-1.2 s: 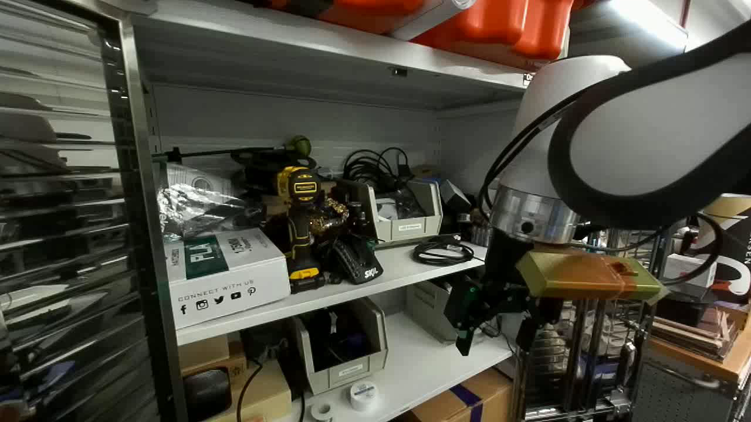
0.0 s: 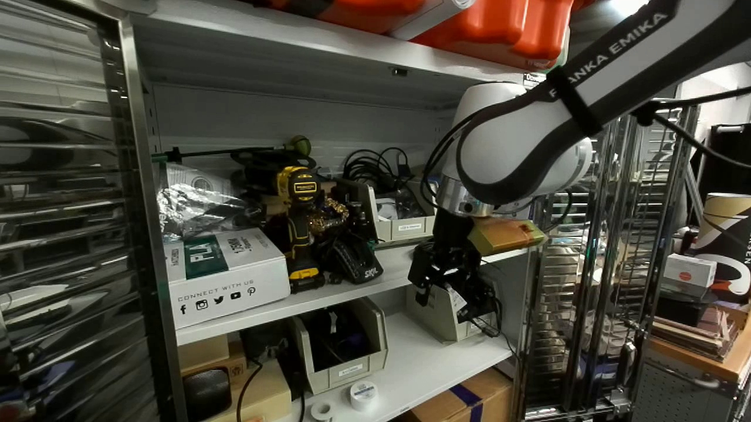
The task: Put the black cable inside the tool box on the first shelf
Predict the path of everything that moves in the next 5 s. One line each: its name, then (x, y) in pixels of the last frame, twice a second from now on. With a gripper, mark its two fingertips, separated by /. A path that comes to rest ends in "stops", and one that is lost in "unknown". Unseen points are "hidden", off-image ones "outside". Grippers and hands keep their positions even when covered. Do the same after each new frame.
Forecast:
coiled black cable: (442, 252) (442, 252) (442, 252) (442, 252) (447, 253) (453, 256) (447, 260) (439, 251) (431, 228) (417, 208) (407, 199)
gripper: (455, 291)/(421, 303) (447, 253)/(427, 271) (443, 253)/(431, 272) (443, 252)/(434, 271) (445, 259)/(440, 269) (444, 264)/(443, 267) (431, 270)/(430, 272) (411, 250)/(408, 252) (407, 215)/(403, 216) (395, 194)/(390, 194) (391, 183)/(387, 181)

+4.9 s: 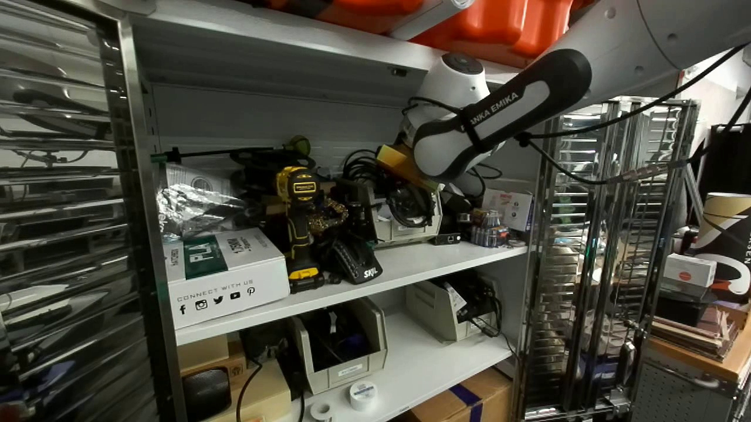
coiled black cable: (408, 200) (396, 187) (388, 183) (389, 183) (390, 184) (390, 190) (394, 197) stops
gripper: (391, 185)/(387, 183) (383, 160)/(379, 157) (375, 153)/(371, 151) (377, 168)/(366, 163) (389, 151)/(361, 139) (400, 169)/(370, 161) (403, 190)/(373, 187) (401, 186)/(371, 183) (372, 164)/(341, 155) (375, 186)/(342, 180) (430, 199)/(394, 196)

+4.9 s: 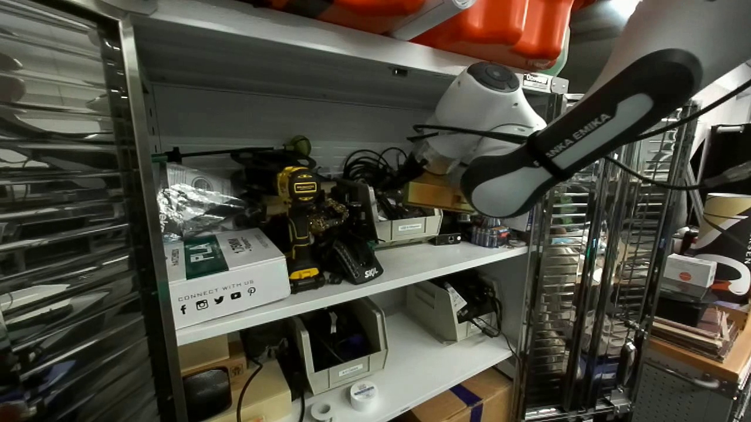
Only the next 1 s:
gripper: (414, 202)/(379, 198) (472, 208)/(433, 206) (526, 193)/(486, 189)

